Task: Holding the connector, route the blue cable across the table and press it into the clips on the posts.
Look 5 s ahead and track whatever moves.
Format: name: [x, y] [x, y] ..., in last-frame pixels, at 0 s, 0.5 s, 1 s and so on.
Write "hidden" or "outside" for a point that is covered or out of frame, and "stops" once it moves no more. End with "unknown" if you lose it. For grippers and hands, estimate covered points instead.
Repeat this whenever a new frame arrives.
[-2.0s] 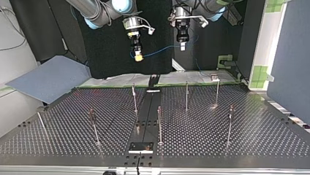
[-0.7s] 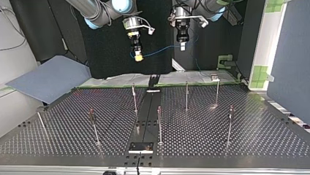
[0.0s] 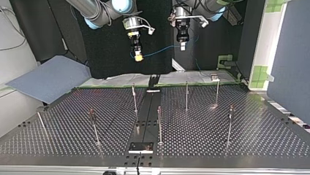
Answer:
blue cable: [174, 46] [174, 46] [176, 44] [177, 44] [176, 44] [182, 54] [190, 60] [196, 62] [200, 70] [206, 79] [212, 86]
robot's left gripper: [183, 50] [183, 50] [185, 47] [186, 46] [186, 47] [197, 59] [214, 64] [215, 67] [222, 76] [232, 81] [238, 92]
robot's right gripper: [139, 58] [139, 58] [142, 57] [142, 52] [142, 55] [147, 66] [151, 75] [160, 78] [168, 80] [171, 88] [179, 100]

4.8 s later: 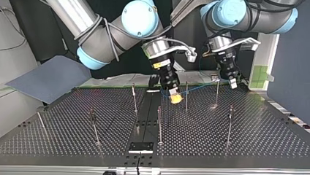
blue cable: [210, 83] [214, 90] [218, 96] [221, 101] [223, 106] [223, 110] [224, 113] [223, 112] [223, 110] [222, 109] [221, 108]
robot's left gripper: [235, 87] [245, 95] [245, 103] [250, 110] [254, 118] [255, 126] [259, 130] [257, 122] [253, 117] [247, 107] [243, 98]
robot's right gripper: [176, 96] [181, 103] [186, 105] [189, 108] [189, 113] [187, 116] [184, 120] [184, 119] [184, 117] [182, 117] [180, 117]

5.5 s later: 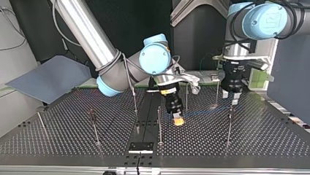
blue cable: [219, 107] [218, 108] [217, 109] [217, 110] [217, 107] [217, 104] [216, 99] [216, 94] [216, 90] [214, 87] [214, 87]
robot's left gripper: [231, 100] [224, 110] [216, 119] [216, 122] [217, 122] [214, 115] [210, 99] [206, 90] [207, 90] [202, 86] [200, 86]
robot's right gripper: [179, 118] [177, 119] [177, 119] [177, 120] [177, 120] [178, 116] [177, 109] [173, 97] [172, 85] [171, 83] [169, 83]

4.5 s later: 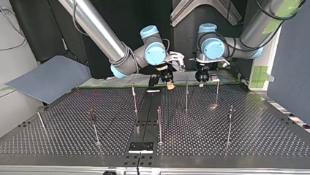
robot's left gripper: [202, 86] [200, 86] [200, 93] [200, 99] [202, 100] [200, 94] [198, 90] [196, 85] [183, 81] [174, 83] [174, 95]
robot's right gripper: [171, 83] [169, 83] [164, 85] [160, 91] [157, 93] [156, 94] [155, 94] [155, 94] [152, 95] stops

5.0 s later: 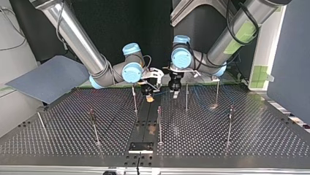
blue cable: [210, 91] [209, 91] [207, 91] [206, 91] [205, 92] [204, 92] [203, 93] [201, 95] [199, 98] [197, 100] [195, 100]
robot's left gripper: [174, 95] [173, 95] [173, 96] [174, 97] [176, 101] [181, 104] [180, 103] [183, 114] [180, 122] [184, 131] [181, 125]
robot's right gripper: [151, 96] [151, 96] [150, 97] [147, 104] [146, 106] [141, 112] [139, 112] [135, 113] [130, 115] [121, 118] [118, 119]

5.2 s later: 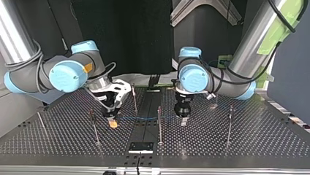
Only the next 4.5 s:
robot's left gripper: [182, 121] [175, 110] [166, 104] [150, 102] [141, 106] [139, 118] [141, 122] [143, 122] [143, 122] [146, 114]
robot's right gripper: [117, 119] [109, 120] [108, 118] stops

